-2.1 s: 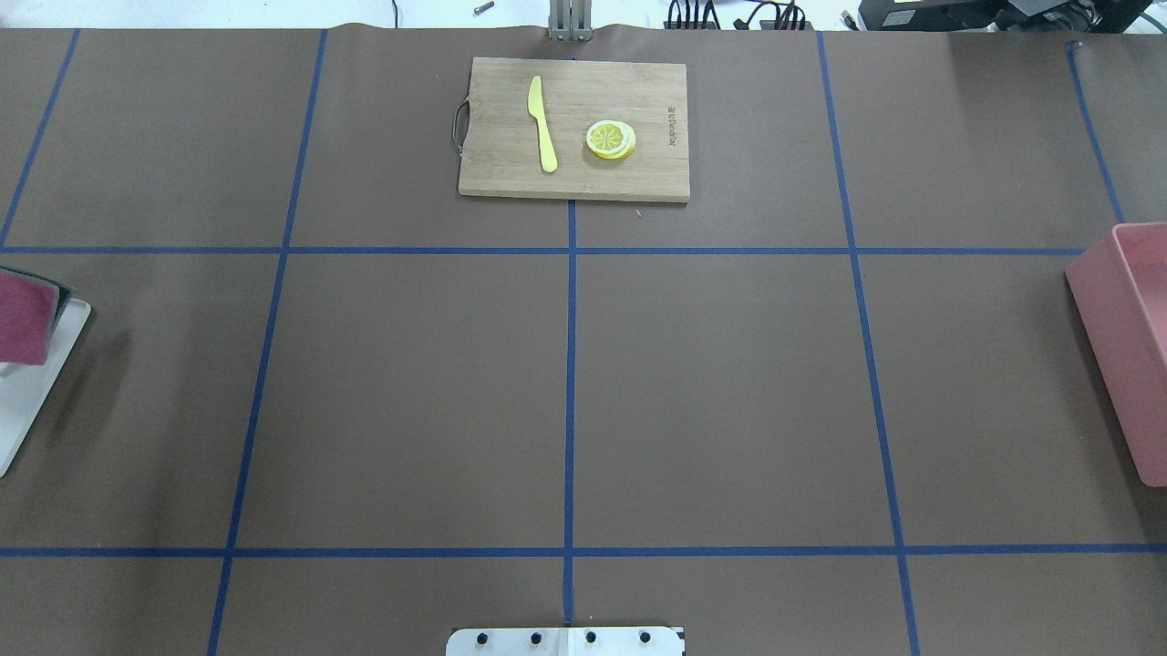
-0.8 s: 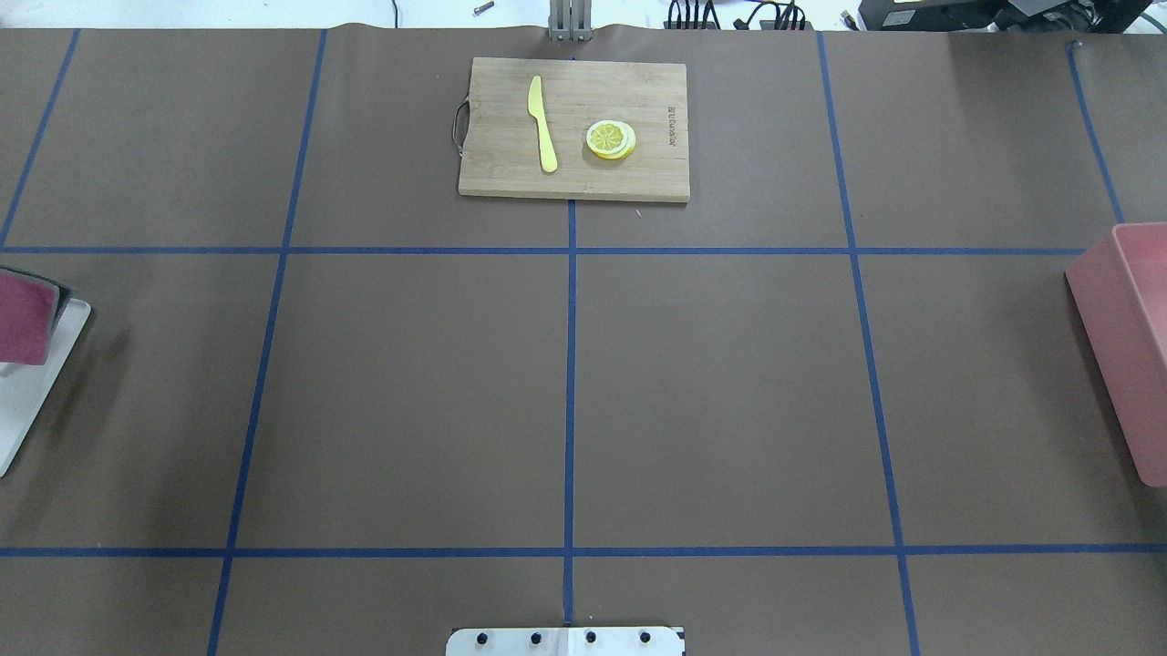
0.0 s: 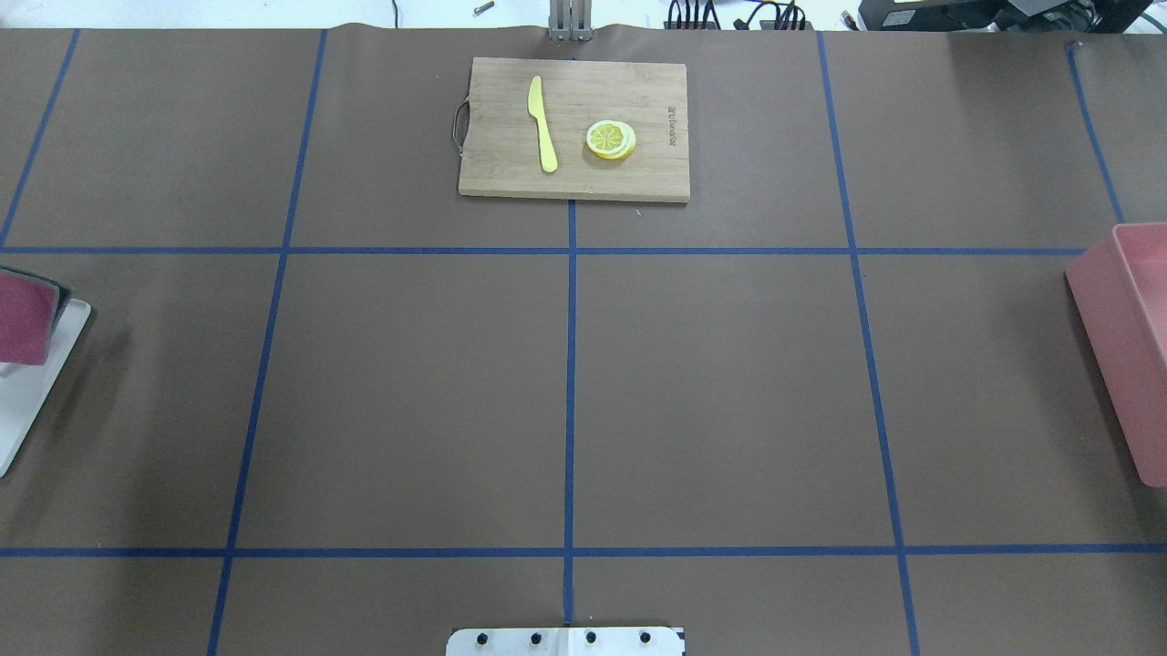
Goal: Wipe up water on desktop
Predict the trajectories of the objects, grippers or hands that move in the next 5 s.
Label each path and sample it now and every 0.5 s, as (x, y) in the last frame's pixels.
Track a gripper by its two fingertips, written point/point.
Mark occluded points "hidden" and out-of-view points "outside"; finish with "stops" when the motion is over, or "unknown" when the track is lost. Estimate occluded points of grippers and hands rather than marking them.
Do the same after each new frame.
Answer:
pink cloth: (24, 315) (24, 315) (24, 315) (24, 314) (20, 308) (15, 278) (14, 197) (52, 153) (185, 159) (325, 171) (457, 191)
robot's left gripper: outside outside outside outside outside outside outside outside (135, 113)/(137, 111) (293, 126)/(294, 124) (434, 148)/(436, 145)
robot's right gripper: outside outside outside outside outside outside outside (1165, 204)/outside (1020, 195)/(1065, 154) (833, 200)/(882, 159) (685, 238)/(742, 192)

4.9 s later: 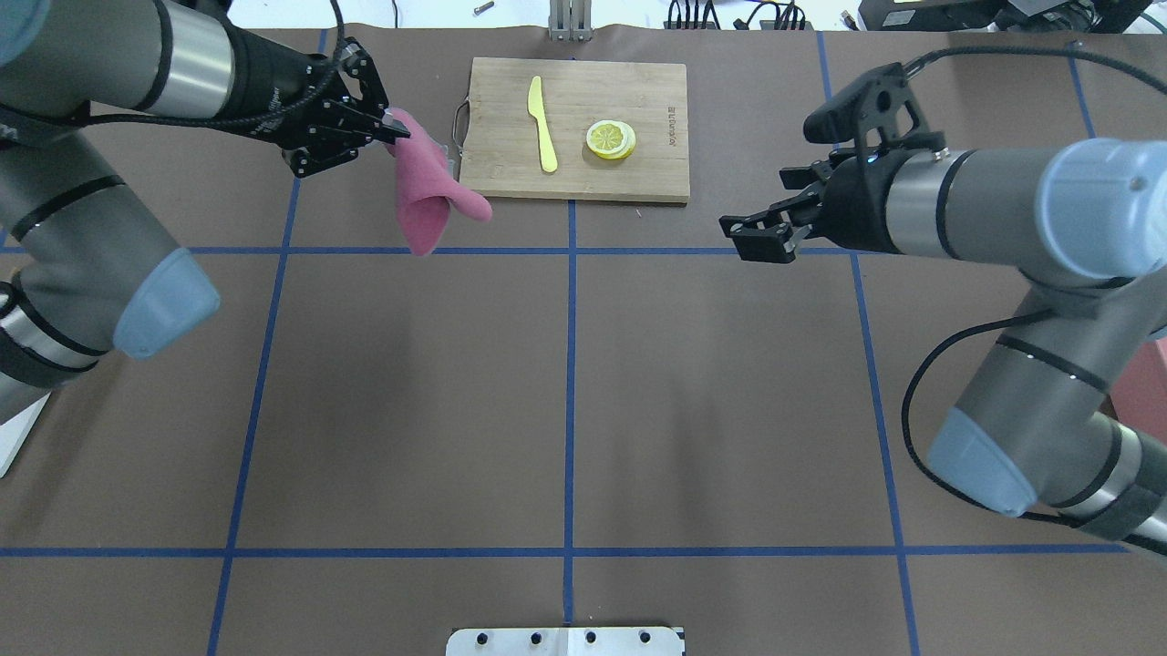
pink cloth: (430, 182) (522, 211) (561, 227) (576, 255) (573, 257) (574, 261) (575, 265) (591, 265) (637, 255) (670, 238) (732, 209)
robot's left gripper: (402, 137)/(403, 135) (495, 157)/(496, 155) (537, 174)/(539, 171) (557, 204)/(558, 201) (553, 208)/(555, 205) (550, 210)/(551, 207) (548, 211)/(550, 208) (499, 225)/(528, 189) (363, 179)/(421, 130) (175, 129)/(243, 125) outside/(2, 95)
robot's right gripper: (721, 225)/(776, 181) (620, 273)/(679, 224) (595, 287)/(655, 237) (592, 283)/(651, 234) (602, 274)/(640, 241) (610, 265)/(630, 248) (625, 257)/(627, 255) (632, 251)/(634, 249) (649, 224)/(651, 222) (705, 180)/(707, 178) (777, 149)/(779, 148)

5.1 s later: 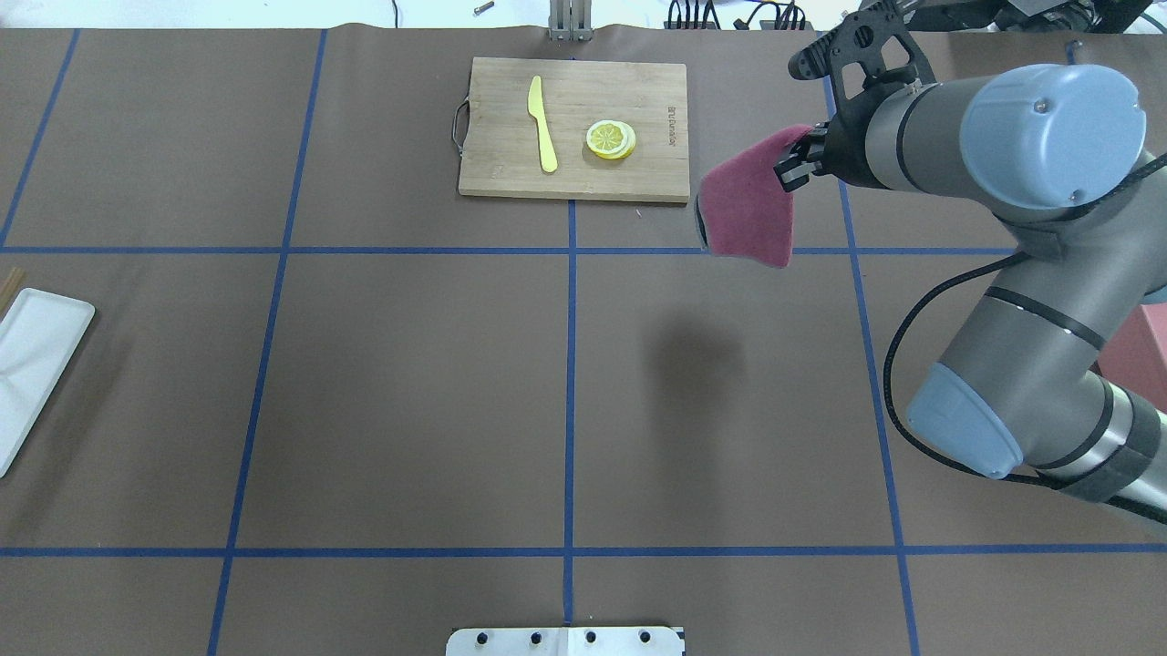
pink cloth: (749, 200) (817, 193) (880, 235) (845, 281) (795, 301) (701, 312) (570, 315) (614, 301) (688, 302) (764, 307) (821, 312)
robot's right gripper: (795, 144)/(797, 143) (875, 135)/(877, 134) (934, 195)/(937, 194) (922, 266)/(924, 265) (824, 279)/(825, 279) (672, 311)/(674, 311) (557, 292)/(559, 292) (653, 301)/(655, 301) (842, 301)/(844, 301) (958, 297)/(960, 296) (786, 307)/(788, 307)

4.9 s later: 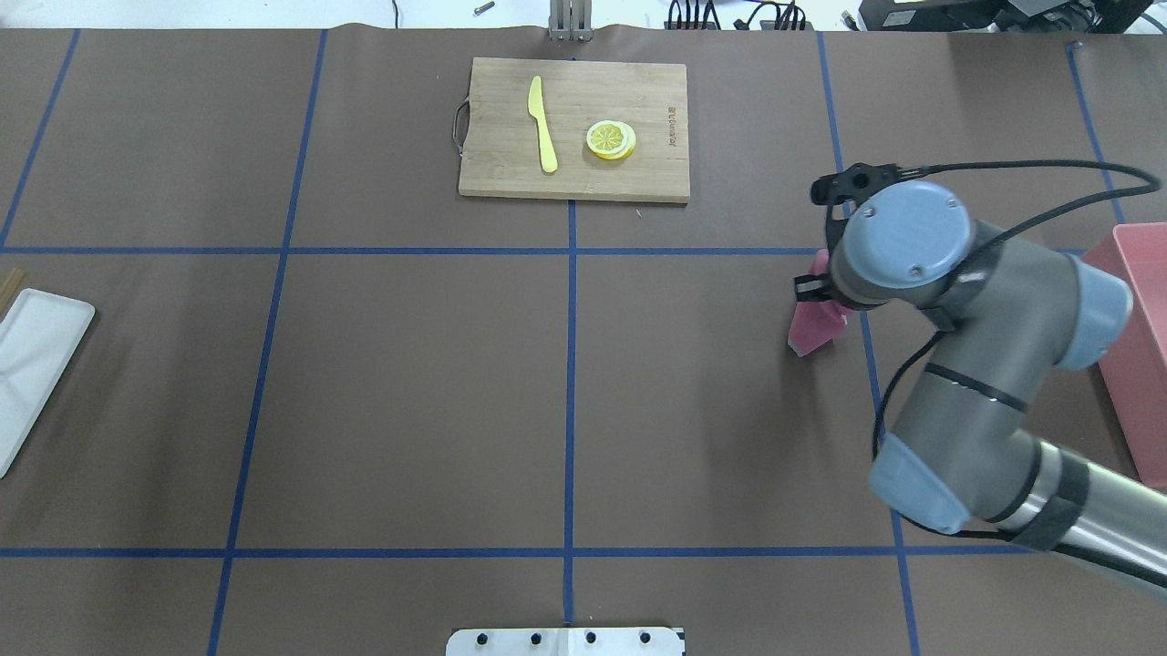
pink cloth: (821, 312) hidden hidden (678, 337) (779, 338) (882, 326) (959, 251) (1118, 237) hidden hidden hidden
robot's right gripper: (845, 294)/(847, 294) (644, 339)/(646, 339) (549, 332)/(551, 332) (693, 349)/(695, 349) (871, 346)/(873, 346) (971, 308)/(973, 308) (1020, 218)/(1023, 218) outside outside outside outside

